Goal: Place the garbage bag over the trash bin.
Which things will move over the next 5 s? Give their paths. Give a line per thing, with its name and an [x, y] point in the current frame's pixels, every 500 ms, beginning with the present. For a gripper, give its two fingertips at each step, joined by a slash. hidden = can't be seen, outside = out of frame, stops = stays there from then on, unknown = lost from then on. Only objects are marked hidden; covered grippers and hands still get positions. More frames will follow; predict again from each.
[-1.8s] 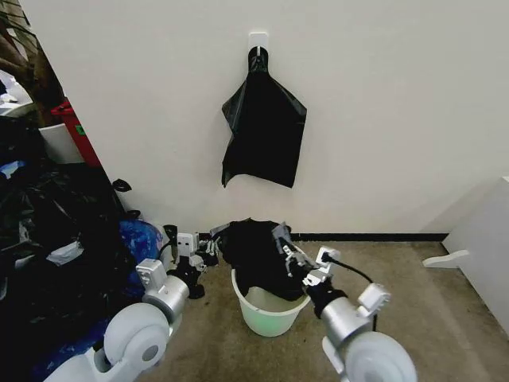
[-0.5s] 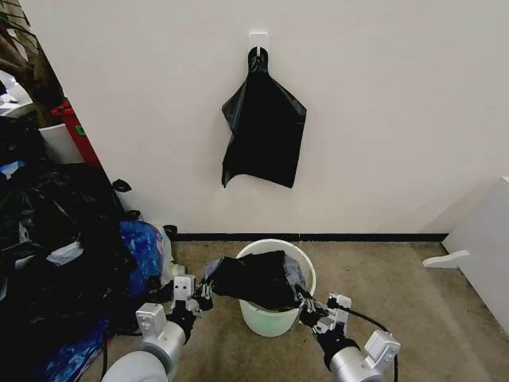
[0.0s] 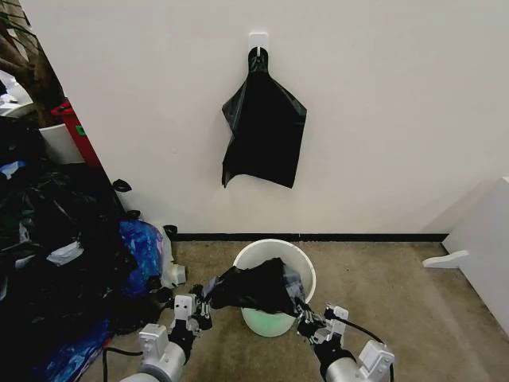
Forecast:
black garbage bag: [258, 287] [258, 287] [257, 289] [258, 292] [258, 299] [260, 299] [265, 294] [267, 288] [267, 289] [266, 293] [265, 294]
robot's left gripper: [210, 291]/[210, 291] [212, 290]/[212, 290] [212, 293]/[212, 293] [210, 302]/[210, 302] [208, 309]/[208, 309] [209, 302]/[209, 302] [212, 300]/[212, 300] [212, 291]/[212, 291] [211, 295]/[211, 295] [215, 301]/[215, 301] [218, 306]/[218, 306]
robot's right gripper: [296, 298]/[296, 298] [292, 298]/[292, 298] [293, 300]/[293, 300] [295, 307]/[295, 307] [301, 316]/[301, 316] [316, 307]/[316, 307] [315, 293]/[315, 293] [323, 291]/[323, 291] [317, 288]/[317, 288] [312, 292]/[312, 292] [313, 294]/[312, 294]

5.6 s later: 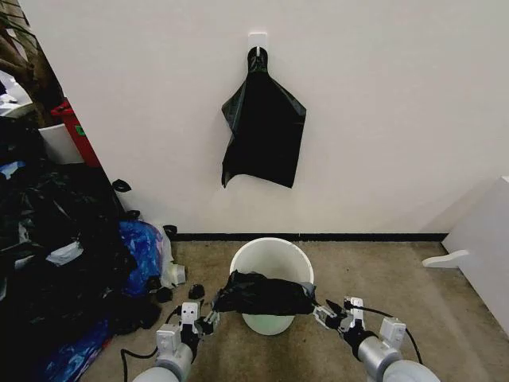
black garbage bag: [263, 294] [262, 295] [266, 297] stops
robot's left gripper: [201, 302]/[218, 303] [194, 305]/[224, 307] [195, 305]/[224, 308] [195, 300]/[224, 302] [194, 299]/[223, 301] [194, 304]/[223, 304] [195, 304]/[225, 305] [198, 307]/[228, 311] [209, 299]/[240, 307] [176, 266]/[210, 269] [172, 258]/[206, 265]
robot's right gripper: [325, 300]/[308, 297] [332, 303]/[308, 301] [338, 302]/[317, 301] [336, 304]/[317, 305] [336, 303]/[321, 308] [328, 297]/[312, 299] [335, 294]/[320, 297] [332, 286]/[316, 290] [342, 262]/[324, 264] [353, 226]/[329, 229] [338, 212]/[316, 220]

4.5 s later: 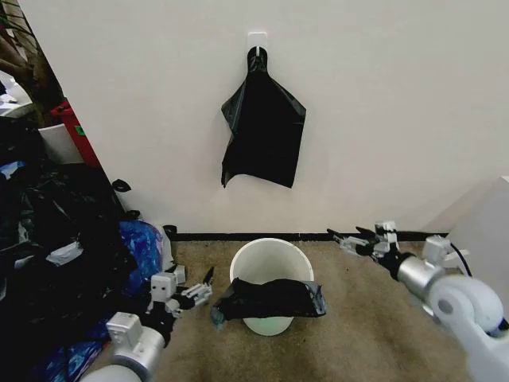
black garbage bag: [270, 299] [270, 299] [270, 299] [270, 299] [270, 299] [270, 299] [268, 297] [268, 290] [266, 278] [257, 272] [260, 275]
pale green trash bin: [271, 286] [271, 286] [271, 286] [271, 286] [271, 286] [271, 286] [271, 283] [275, 272] [281, 265] [279, 270] [282, 276]
robot's left gripper: [176, 266]/[210, 269] [172, 258]/[206, 265] [172, 255]/[206, 262] [171, 248]/[205, 256] [172, 246]/[206, 254] [173, 245]/[207, 253] [172, 242]/[207, 250] stops
robot's right gripper: [353, 226]/[329, 229] [338, 212]/[316, 220] [316, 216]/[298, 229] [290, 225]/[274, 240] [287, 239]/[271, 254] [285, 246]/[274, 256] [279, 250]/[277, 252] [293, 241]/[293, 242] [309, 247]/[309, 247] [305, 255]/[304, 255] [314, 272]/[314, 271]

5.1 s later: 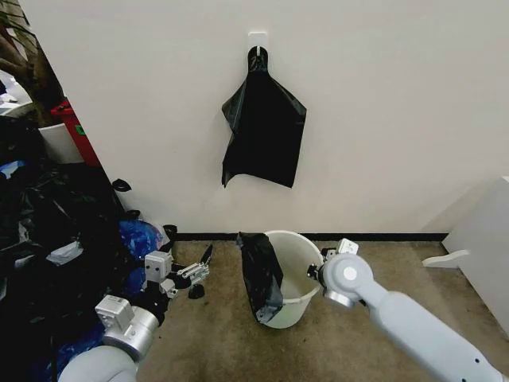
robot's left gripper: [174, 241]/[209, 247] [173, 240]/[209, 246] [173, 240]/[208, 245] [170, 241]/[205, 246] [174, 243]/[209, 248] [174, 243]/[209, 248] [173, 242]/[209, 247] [178, 245]/[212, 251] [195, 253]/[226, 261] [200, 238]/[229, 244] [224, 249]/[252, 255]
robot's right gripper: [315, 275]/[314, 275] [319, 280]/[315, 278] [332, 269]/[315, 260] [311, 246]/[283, 243] [285, 259]/[258, 260] [275, 261]/[256, 261] [265, 263]/[261, 263] [272, 259]/[272, 259] [277, 256]/[277, 256] stops

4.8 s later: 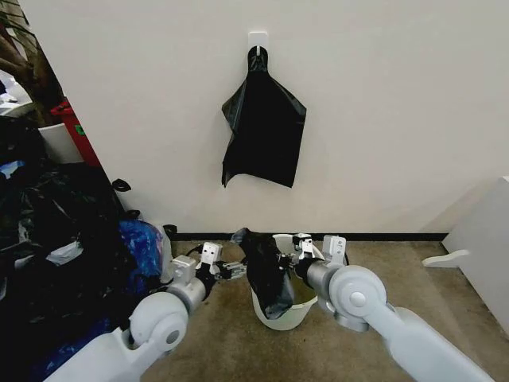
robot's left gripper: [219, 249]/[247, 256] [228, 252]/[257, 258] [237, 258]/[265, 264] [242, 260]/[270, 264] [239, 264]/[267, 267] [239, 267]/[266, 270] [245, 267]/[272, 270] [243, 268]/[270, 271] [242, 273]/[266, 276] [247, 275]/[263, 277] [254, 278]/[258, 278]
robot's right gripper: [274, 252]/[274, 252] [275, 255]/[275, 255] [274, 256]/[274, 256] [276, 256]/[276, 256] [279, 256]/[279, 256] [282, 251]/[282, 251] [282, 253]/[282, 253] [281, 255]/[281, 255] [283, 255]/[282, 255] [284, 255]/[284, 255] [288, 254]/[288, 254]

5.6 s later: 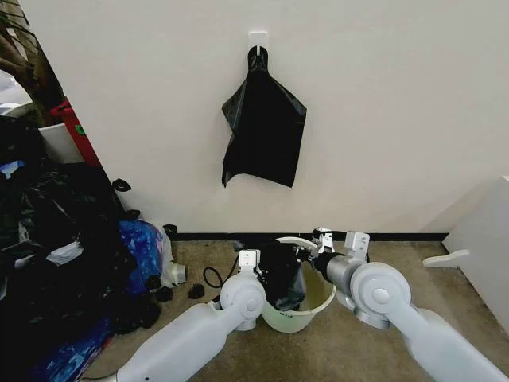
black garbage bag: [278, 274] [270, 253] [275, 242] [273, 238] [268, 232] [265, 230] [264, 230] [264, 226] [268, 212] [271, 204] [271, 206]
pale green trash bin: [295, 284] [289, 259] [285, 246] [273, 242] [264, 240] [261, 239] [259, 239] [258, 231] [261, 216] [264, 208] [266, 208]
robot's left gripper: [254, 270]/[255, 270] [251, 245]/[252, 245] [246, 234]/[247, 234] [231, 233]/[232, 233] [223, 232]/[224, 232] [224, 228]/[224, 228] [220, 231]/[220, 231] [220, 229]/[220, 228] [221, 205]/[222, 205] [224, 193]/[225, 193] [225, 194]/[225, 194]
robot's right gripper: [291, 245]/[291, 245] [290, 235]/[290, 235] [303, 219]/[303, 219] [315, 211]/[315, 211] [321, 211]/[321, 211] [316, 219]/[316, 219] [322, 210]/[311, 208] [320, 214]/[293, 206] [309, 227]/[286, 206] [313, 225]/[293, 201] [308, 225]/[298, 212]

